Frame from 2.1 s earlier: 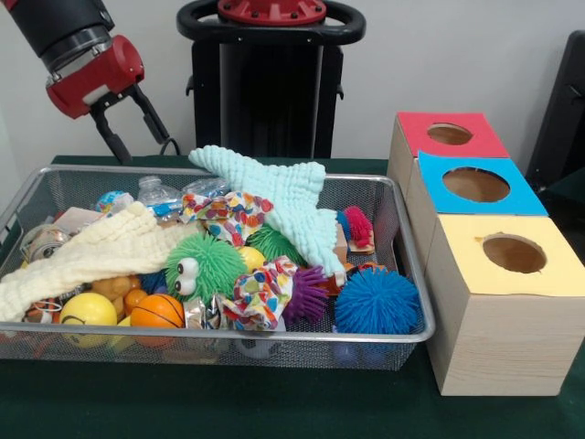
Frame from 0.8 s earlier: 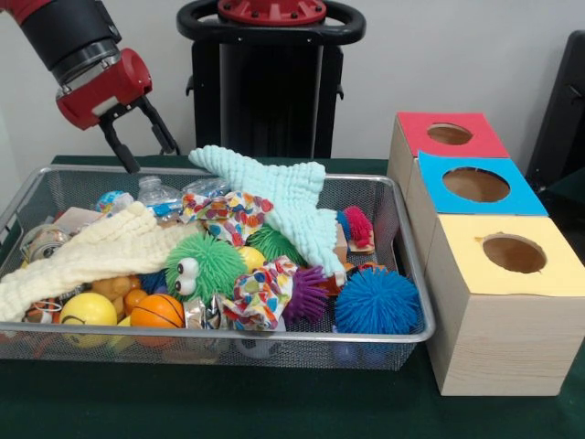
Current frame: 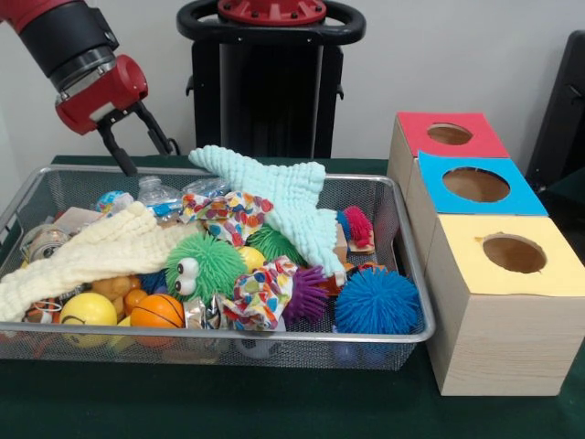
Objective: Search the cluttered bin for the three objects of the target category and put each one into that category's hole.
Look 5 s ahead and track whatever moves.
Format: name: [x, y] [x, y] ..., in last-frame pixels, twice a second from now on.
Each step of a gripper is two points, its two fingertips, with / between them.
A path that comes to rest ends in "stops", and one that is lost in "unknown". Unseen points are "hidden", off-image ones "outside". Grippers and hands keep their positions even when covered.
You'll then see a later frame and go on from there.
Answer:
gripper: [163, 158]/[137, 174] [154, 158]/[128, 174] [162, 161]/[136, 177] [169, 163]/[145, 179] [165, 163]/[141, 180] [157, 165]/[133, 182] [149, 166]/[124, 183] [159, 168]/[134, 185] [168, 171]/[144, 189] [172, 177]/[148, 195] [161, 188]/[137, 205]

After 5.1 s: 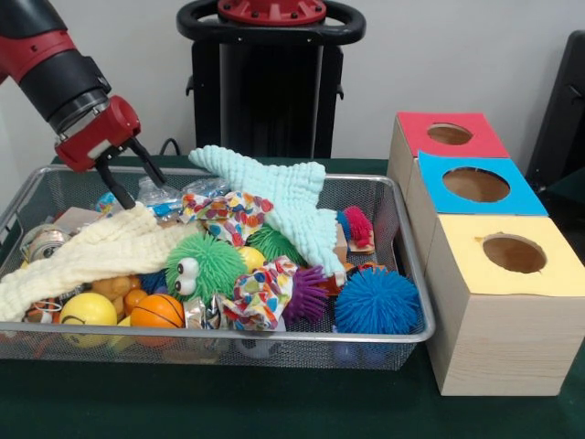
crushed plastic bottle with blue label: [161, 199] [161, 199] [161, 199] [160, 199] [160, 199] [160, 198] [160, 198] [160, 198] [161, 198] [165, 200] [173, 202]
crushed clear plastic bottle: [207, 192] [207, 192] [207, 192] [207, 192] [207, 192] [207, 192] [208, 192] [208, 192] [208, 192] [211, 190] [217, 186]
gripper: [161, 190]/[136, 207] [165, 191]/[141, 208] [172, 193]/[147, 211] [163, 201]/[136, 215] [153, 202]/[125, 213] [138, 198]/[110, 208] [137, 195]/[109, 205] [136, 197]/[109, 207] [141, 195]/[116, 206] [152, 189]/[131, 203] [206, 170]/[190, 188]

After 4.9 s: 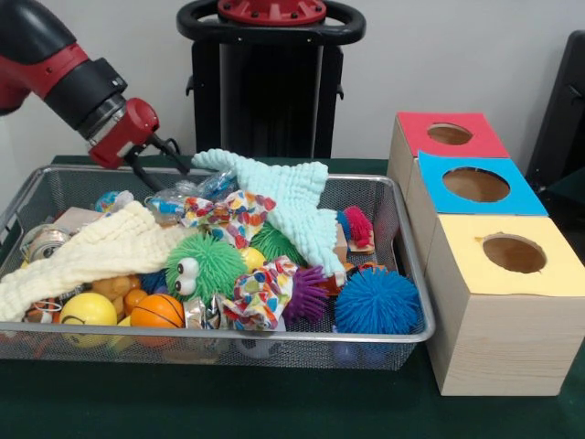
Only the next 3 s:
gripper: [186, 177]/[168, 193] [223, 167]/[207, 186] [223, 175]/[208, 191] [203, 189]/[203, 189] [177, 171]/[177, 171] [120, 91]/[120, 91] [147, 73]/[146, 73]

